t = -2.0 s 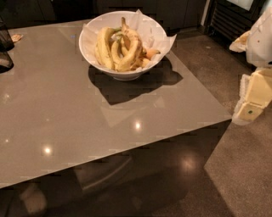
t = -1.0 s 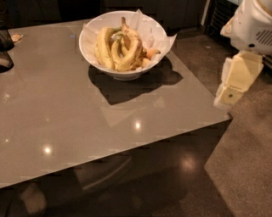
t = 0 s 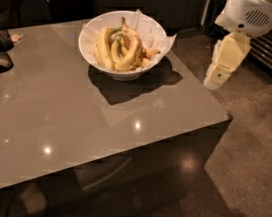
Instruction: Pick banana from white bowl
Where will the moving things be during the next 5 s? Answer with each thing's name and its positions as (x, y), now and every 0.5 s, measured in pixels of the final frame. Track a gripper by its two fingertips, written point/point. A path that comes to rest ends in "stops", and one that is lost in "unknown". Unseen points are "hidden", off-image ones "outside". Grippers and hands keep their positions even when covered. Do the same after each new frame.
robot gripper: (210, 88)/(206, 84) (195, 63)/(192, 59) (189, 54)/(186, 50) (181, 52)/(178, 48) (157, 50)/(155, 46) (152, 47)/(150, 44) (139, 42)/(138, 39) (128, 38)/(131, 35) (128, 38)/(139, 34) (129, 39)/(145, 35) (128, 41)/(147, 36)

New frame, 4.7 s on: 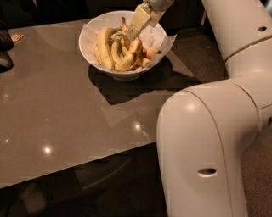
yellow banana with brown spots: (131, 47) (131, 47) (131, 47) (131, 47) (131, 47) (133, 47) (134, 47) (134, 46) (134, 43) (134, 39) (132, 40)
robot gripper: (130, 40)/(147, 35) (128, 42)/(147, 37) (126, 45)/(146, 39) (125, 48)/(146, 42) (125, 50)/(143, 43) (128, 50)/(140, 44) (130, 49)/(139, 43) (130, 47)/(138, 43) (129, 43)/(137, 39) (128, 39)/(137, 35) (126, 40)/(134, 36)

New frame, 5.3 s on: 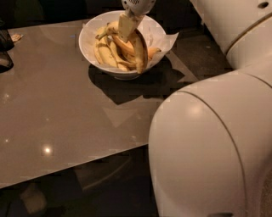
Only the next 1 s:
yellow banana with brown spots: (129, 42) (126, 47) (123, 55)
robot gripper: (123, 42)/(132, 37) (120, 46)/(129, 41) (117, 54)/(127, 48)

